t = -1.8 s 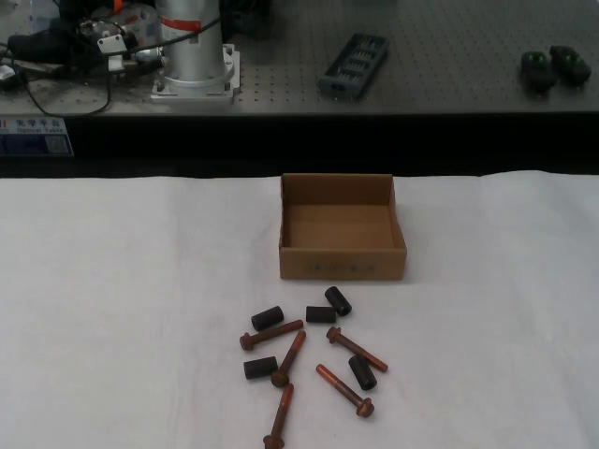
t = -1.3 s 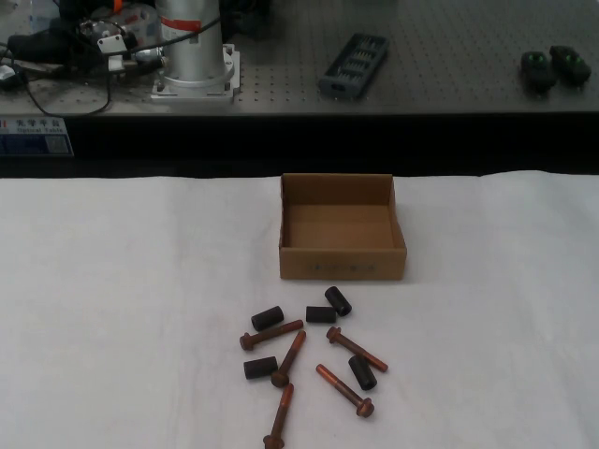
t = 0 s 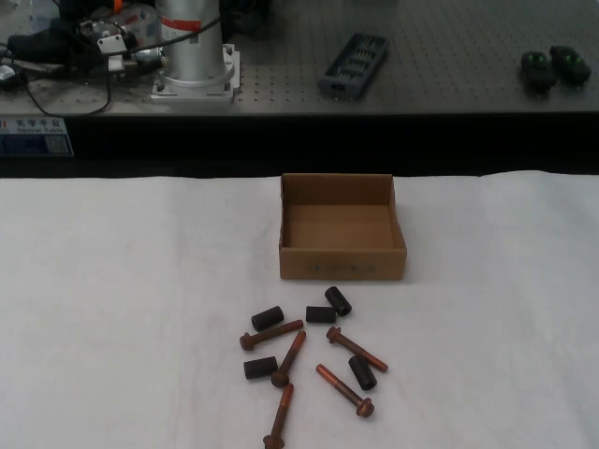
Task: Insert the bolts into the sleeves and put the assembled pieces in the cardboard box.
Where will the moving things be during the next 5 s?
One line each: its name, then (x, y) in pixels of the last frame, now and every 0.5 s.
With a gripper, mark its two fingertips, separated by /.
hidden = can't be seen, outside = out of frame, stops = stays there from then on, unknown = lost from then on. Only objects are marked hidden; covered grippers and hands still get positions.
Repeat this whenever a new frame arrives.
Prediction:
left gripper: outside outside outside outside outside outside outside (70, 419)/(66, 414) (48, 396)/(45, 390) (44, 307)/(42, 300) (49, 287)/(47, 279)
right gripper: outside outside outside outside outside outside outside outside outside (490, 334)/(488, 326) (406, 347)/(411, 333)

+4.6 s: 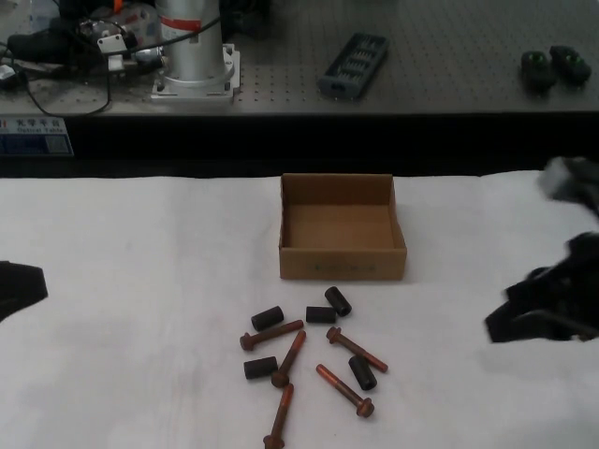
rusty flange bolt: (356, 349) (356, 349) (356, 349) (356, 349) (356, 349) (368, 335) (388, 311) (469, 359) (528, 384) (536, 390) (534, 395)
left gripper: (45, 286)/(43, 279) (50, 287)/(48, 279) (52, 266)/(50, 259) (52, 251)/(50, 244) (52, 250)/(51, 243) (55, 286)/(68, 263) (59, 345)/(97, 298) (167, 384)/(200, 334) (229, 389)/(245, 354) (246, 398)/(258, 368) (255, 411)/(267, 382)
right gripper: (490, 334)/(488, 326) (385, 350)/(392, 334) (336, 368)/(349, 340) (325, 371)/(341, 337) (322, 372)/(338, 336) (336, 362)/(350, 326) (359, 339)/(370, 305) (459, 412)/(447, 356) (534, 445)/(501, 382) (550, 447)/(509, 389) (554, 447)/(507, 392)

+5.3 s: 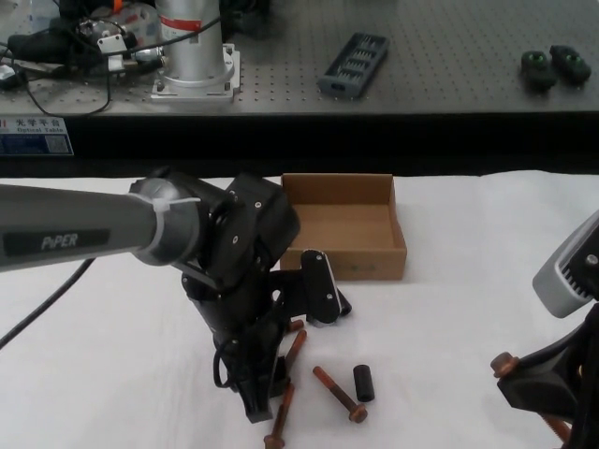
rusty flange bolt: (533, 398) (533, 398) (533, 398) (533, 398) (533, 398) (536, 401) (538, 404) (541, 408) stops
rusty flange bolt: (289, 360) (286, 353) (283, 345) (280, 338) (278, 353) (277, 356) (277, 356) (277, 356) (278, 358) (273, 361) (281, 335)
left gripper: (261, 419)/(272, 390) (260, 417)/(271, 385) (259, 415)/(269, 381) (257, 412)/(268, 376) (264, 424)/(273, 385) (262, 422)/(271, 385) (257, 417)/(267, 383) (253, 412)/(263, 381) (256, 422)/(264, 394) (247, 427)/(259, 391) (254, 404)/(266, 366)

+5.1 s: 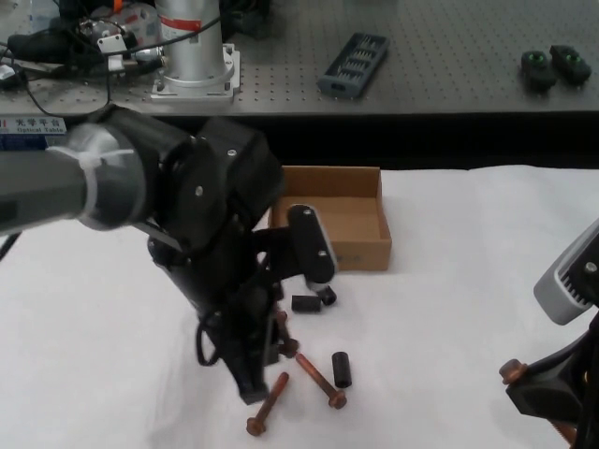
rusty flange bolt: (544, 407) (547, 411) (548, 412) (548, 412) (551, 416) (552, 419) (553, 419) (543, 402) (483, 302) (390, 170) (351, 137)
black cylindrical sleeve: hidden hidden hidden hidden hidden hidden hidden hidden (276, 311) (292, 283) (299, 242)
rusty flange bolt: (283, 329) (283, 362) (282, 345) (283, 345) (283, 345) (285, 346) (289, 347) stops
left gripper: (256, 399)/(268, 361) (262, 431)/(271, 396) (264, 414)/(271, 378) (263, 410)/(272, 374) (259, 410)/(268, 374) (253, 413)/(263, 375) (248, 417)/(259, 375) (249, 398)/(260, 356) (251, 370)/(278, 329) (243, 351)/(303, 303) (240, 316)/(312, 263)
right gripper: (564, 447)/(514, 402) (567, 447)/(517, 407) (568, 447)/(518, 408) (569, 447)/(518, 408) (572, 447)/(522, 413) (574, 447)/(523, 416) (574, 447)/(524, 417) (558, 444)/(515, 398) (507, 349)/(461, 291) (453, 199)/(375, 150) (431, 170)/(338, 114)

